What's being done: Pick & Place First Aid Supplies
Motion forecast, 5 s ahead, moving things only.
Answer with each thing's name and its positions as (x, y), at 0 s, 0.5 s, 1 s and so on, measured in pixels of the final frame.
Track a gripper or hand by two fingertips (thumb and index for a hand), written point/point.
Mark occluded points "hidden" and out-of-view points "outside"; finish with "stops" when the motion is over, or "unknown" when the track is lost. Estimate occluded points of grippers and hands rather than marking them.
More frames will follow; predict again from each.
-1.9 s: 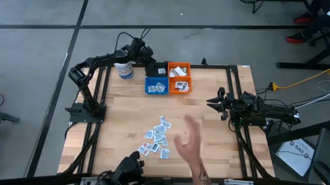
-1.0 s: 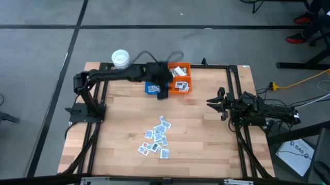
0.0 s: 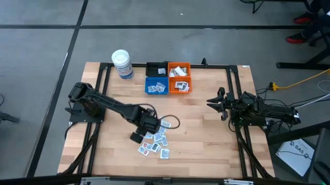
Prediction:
blue and white packet: (149, 134) (149, 134) (149, 134) hidden (154, 135) (161, 131) (169, 118) (172, 96) (169, 76) (158, 65) (156, 68)
human hand: outside outside outside outside outside outside outside outside outside (132, 184)/(127, 178) (138, 184)/(132, 173)
robot's left gripper: (149, 127)/(147, 131) (147, 127)/(146, 132) (148, 130)/(149, 134) (147, 131)/(148, 132) (150, 131)/(150, 131) (162, 132)/(162, 132) (169, 118)/(169, 118) (177, 91)/(177, 91) (167, 72)/(167, 72) (156, 63)/(156, 63) (155, 66)/(155, 66)

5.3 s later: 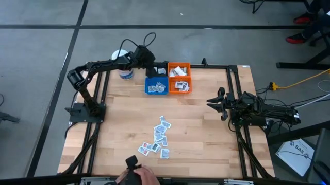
human hand: (141, 183)/(134, 171) (138, 184)/(135, 177) (135, 184)/(135, 181) outside outside outside outside outside outside outside outside
robot's left gripper: (154, 63)/(155, 65) (160, 62)/(161, 67) (165, 70)/(166, 74) (170, 90)/(171, 94) (163, 113)/(164, 117) (156, 137)/(155, 142) (140, 154)/(138, 159) (136, 155)/(133, 159) (144, 147)/(142, 152) (142, 154)/(139, 158) (143, 155)/(142, 157)

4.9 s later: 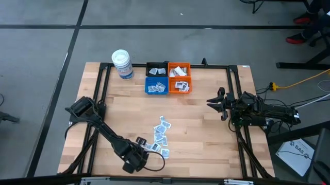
white packet with red mark: hidden hidden hidden hidden (164, 100) (163, 96) (161, 90) (160, 83) (158, 85) hidden hidden
robot's left gripper: (142, 154)/(141, 157) (143, 157)/(143, 157) (148, 155)/(148, 155) (157, 139)/(157, 139) (163, 112)/(163, 112) (161, 89)/(161, 89) (158, 84)/(158, 85) (158, 83)/(158, 83) (156, 83)/(157, 86) (157, 85)/(158, 90) (161, 105)/(160, 110)

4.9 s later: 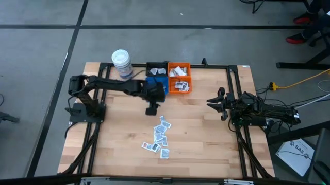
white packet with red mark: (147, 146) (147, 146) hidden hidden hidden hidden hidden hidden (160, 98) (159, 89) (158, 84)
robot's left gripper: (161, 101)/(160, 106) (157, 125)/(154, 130) (147, 144)/(143, 149) (147, 142)/(145, 146) (148, 145)/(146, 149) (148, 145)/(148, 146) (145, 140)/(145, 140) (150, 132)/(150, 132) (159, 111)/(159, 111) (157, 88)/(157, 88) (159, 85)/(159, 85)

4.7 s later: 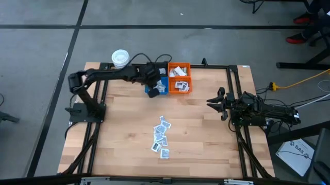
robot's left gripper: (157, 85)/(157, 85) (159, 83)/(159, 83) (158, 79)/(159, 84) (163, 77)/(163, 82) (167, 89)/(166, 94) (166, 118)/(162, 123) (158, 140)/(154, 144) (157, 147)/(153, 151) (159, 149)/(155, 152) stops

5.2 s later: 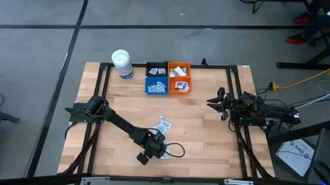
robot's left gripper: (157, 151)/(154, 155) (157, 149)/(155, 153) (158, 148)/(158, 148) (165, 143)/(165, 143) (173, 127)/(173, 127) (180, 100)/(180, 100) (183, 84)/(183, 84) (182, 85)/(182, 85) (181, 82)/(182, 86) (182, 75)/(182, 80) (178, 75)/(177, 79)

